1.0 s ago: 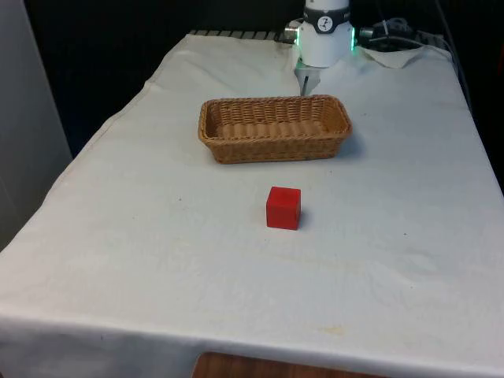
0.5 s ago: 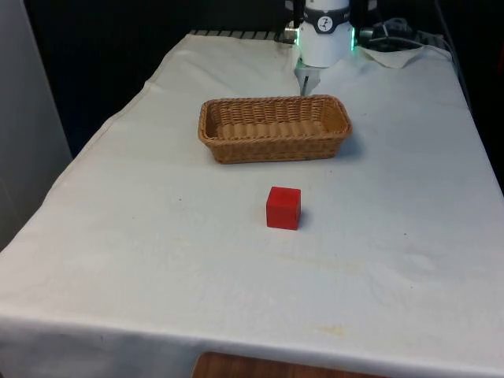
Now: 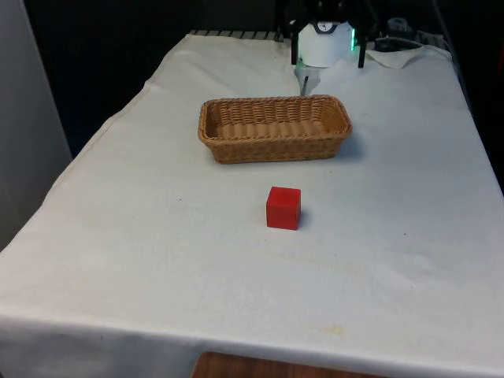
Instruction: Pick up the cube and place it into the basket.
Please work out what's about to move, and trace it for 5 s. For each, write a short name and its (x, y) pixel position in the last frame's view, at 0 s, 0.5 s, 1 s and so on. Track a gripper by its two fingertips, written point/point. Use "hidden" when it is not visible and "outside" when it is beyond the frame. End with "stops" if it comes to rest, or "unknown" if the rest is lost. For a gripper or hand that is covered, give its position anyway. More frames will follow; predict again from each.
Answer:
red cube: (283, 208) (283, 208) (283, 208) (283, 208) (283, 208) (283, 208) (283, 207) (282, 207) (281, 201) (277, 175) (273, 150)
black two-finger gripper: (294, 64)/(361, 67) (285, 101)/(350, 108) (262, 129)/(324, 139) (249, 153)/(308, 166) (249, 175)/(304, 191) (251, 191)/(305, 207) (257, 197)/(303, 211) (262, 204)/(300, 215) (265, 204)/(298, 213) (262, 178)/(294, 187) (258, 153)/(290, 160)

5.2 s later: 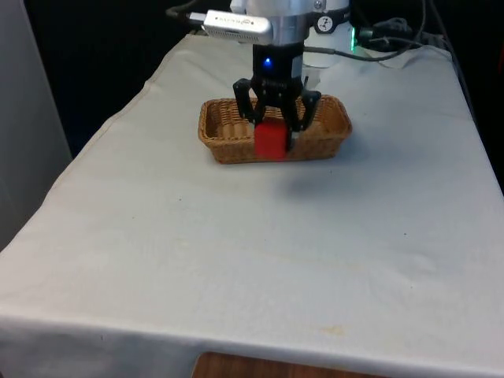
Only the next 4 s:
red cube: (271, 139) (270, 124) (269, 111) (268, 102) (268, 96) (268, 105) (267, 112) (267, 119) (266, 124)
black two-finger gripper: (257, 143)/(289, 150) (256, 128)/(288, 134) (255, 115)/(287, 120) (255, 106)/(285, 110) (255, 101)/(284, 106) (256, 108)/(283, 113) (253, 110)/(285, 117) (250, 113)/(287, 121) (248, 115)/(288, 124)

